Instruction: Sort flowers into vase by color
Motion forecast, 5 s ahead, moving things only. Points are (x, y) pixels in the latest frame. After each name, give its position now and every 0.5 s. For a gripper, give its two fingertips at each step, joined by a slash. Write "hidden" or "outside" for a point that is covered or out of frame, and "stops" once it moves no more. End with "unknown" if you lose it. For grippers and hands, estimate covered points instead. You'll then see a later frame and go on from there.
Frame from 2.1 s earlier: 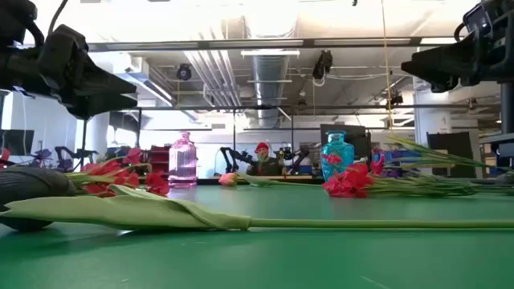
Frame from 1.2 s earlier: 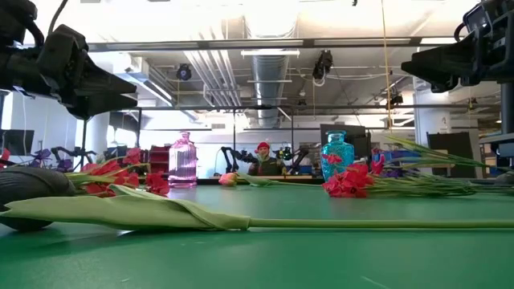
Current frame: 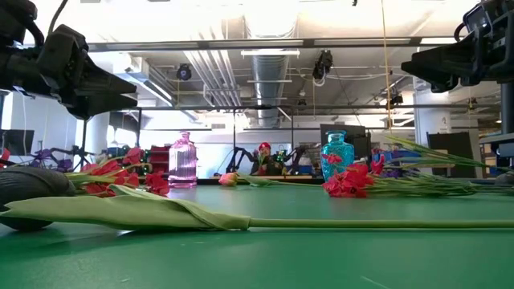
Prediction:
red flower sprig: (387, 177) (387, 177) (387, 177) (387, 177) (387, 177) (387, 177) (387, 177) (387, 177) (387, 177) (382, 159) (375, 128)
robot's left gripper: (136, 102)/(135, 90) (138, 84)/(137, 63) (137, 58)/(134, 34) (138, 62)/(139, 38) (142, 49)/(147, 31) (162, 48)/(167, 32) (166, 42)/(173, 28) (164, 50)/(172, 39) (165, 52)/(174, 41) (173, 63)/(183, 52) (174, 61)/(185, 51)
robot's right gripper: (412, 71)/(402, 77) (412, 71)/(402, 76) (410, 67)/(402, 82) (404, 44)/(397, 63) (385, 68)/(384, 85) (388, 86)/(393, 95) (414, 94)/(417, 106) (445, 149)/(448, 151) (434, 192)/(433, 186) (429, 206)/(428, 201) (413, 195)/(413, 195)

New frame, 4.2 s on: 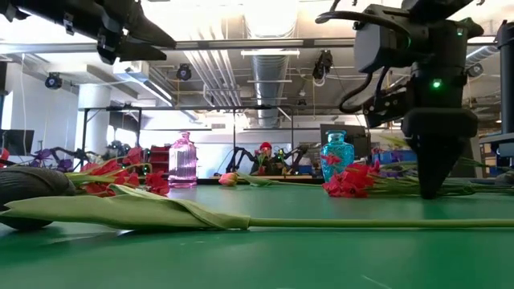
red flower sprig: (387, 177) (379, 147) (372, 116) (360, 84) (335, 46) (312, 20) (318, 26) (322, 26) (334, 23) (342, 29) (341, 41)
robot's left gripper: (167, 57)/(176, 46) (176, 63)/(186, 52) (174, 65)/(184, 56) (180, 65)/(185, 51) (188, 73)/(191, 56) (204, 63)/(212, 47) (209, 64)/(216, 56) (198, 69)/(204, 65) (188, 71)/(195, 66) stops
robot's right gripper: (431, 204)/(429, 196) (425, 202)/(425, 200) (397, 169)/(397, 169) (360, 84)/(360, 84) (306, 7)/(306, 8) (300, 6)/(300, 6) (316, 26)/(316, 27) (306, 31)/(306, 31) (330, 29)/(331, 29) (341, 39)/(341, 39) (335, 53)/(336, 53)

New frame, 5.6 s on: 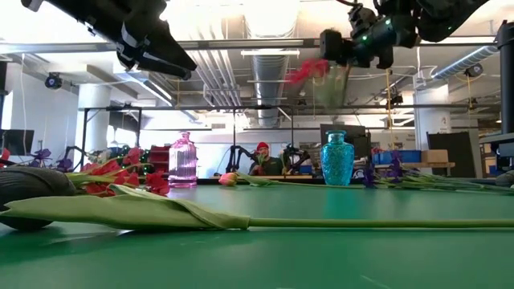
robot's left gripper: (186, 74)/(195, 68) (186, 74)/(195, 68) (186, 74)/(195, 67) (184, 77)/(194, 69) (166, 96)/(173, 82) (114, 101)/(119, 78) (34, 130)/(44, 111) outside outside outside outside
robot's right gripper: (330, 63)/(338, 65) (329, 66)/(341, 68) (335, 65)/(352, 70) (334, 58)/(351, 68) (341, 50)/(355, 65) (341, 42)/(353, 60) (361, 73)/(376, 88) (360, 72)/(375, 88) (361, 72)/(375, 88) (362, 75)/(376, 91) (363, 77)/(376, 91)

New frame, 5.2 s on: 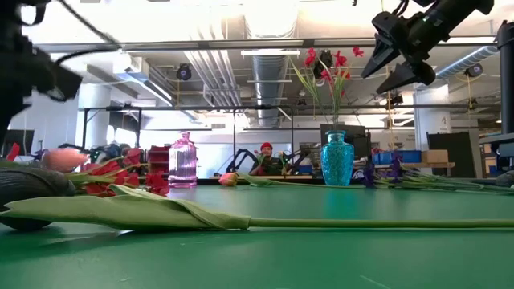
pink tulip: (28, 163) (48, 100) hidden (282, 33) (302, 42) (302, 43) (309, 37) (330, 16) (349, 24) (349, 33) (342, 57)
robot's left gripper: outside (122, 28)/(122, 28) outside outside (306, 10)/(306, 10) (304, 7)/(304, 7) (300, 5)/outside (256, 46)/(262, 29) (249, 81)/(254, 69) (264, 136)/(267, 135) (262, 143)/(265, 142)
robot's right gripper: (363, 78)/(377, 92) (362, 78)/(375, 92) (350, 60)/(357, 78) (340, 33)/(337, 54) (323, 14)/(316, 39) (296, 25)/(295, 40) (297, 29)/(297, 30) (323, 11)/(324, 12) (341, 35)/(341, 35) (344, 33)/(344, 33) (336, 51)/(337, 51)

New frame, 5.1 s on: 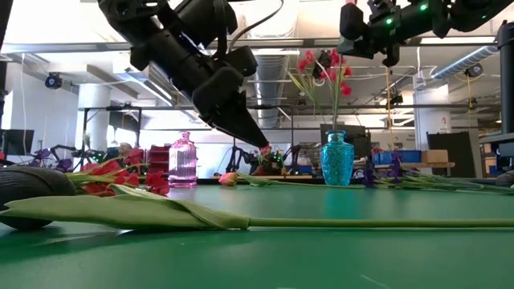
pink tulip: (341, 63) (341, 79) (343, 93) (345, 95) (350, 94) stops
robot's left gripper: (262, 143)/(265, 142) (269, 123)/(274, 119) (246, 107)/(251, 98) (226, 104)/(231, 94) (209, 116)/(214, 106) (178, 125)/(183, 115) (96, 134)/(104, 129) (57, 131)/(67, 131) (43, 128)/(61, 127) (40, 133)/(60, 135) (44, 143)/(63, 150)
robot's right gripper: (336, 52)/(337, 52) (336, 61)/(338, 62) (339, 72)/(346, 75) (338, 77)/(353, 82) (340, 74)/(359, 84) (353, 75)/(372, 89) (359, 81)/(378, 96) (360, 83)/(378, 99) (362, 89)/(381, 104) (357, 81)/(375, 97) (357, 81)/(375, 97)

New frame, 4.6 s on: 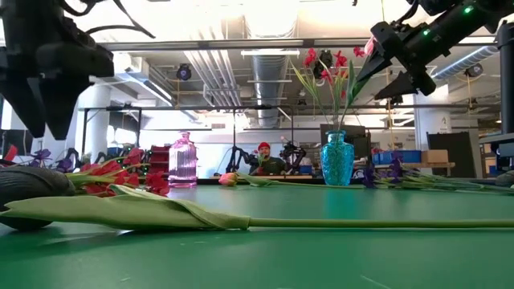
purple iris: (44, 164) (44, 164) (44, 164) (44, 164) (52, 164) (66, 164) (90, 164) (115, 165) (124, 168) stops
robot's left gripper: (39, 136)/(59, 139) (35, 141)/(55, 150) outside/(14, 177) outside/(18, 180) outside/(6, 190) outside/(3, 192) (58, 173)/(58, 173) (99, 154)/(101, 155) (83, 154)/(102, 163) (67, 186)/(84, 195) (63, 195)/(64, 196)

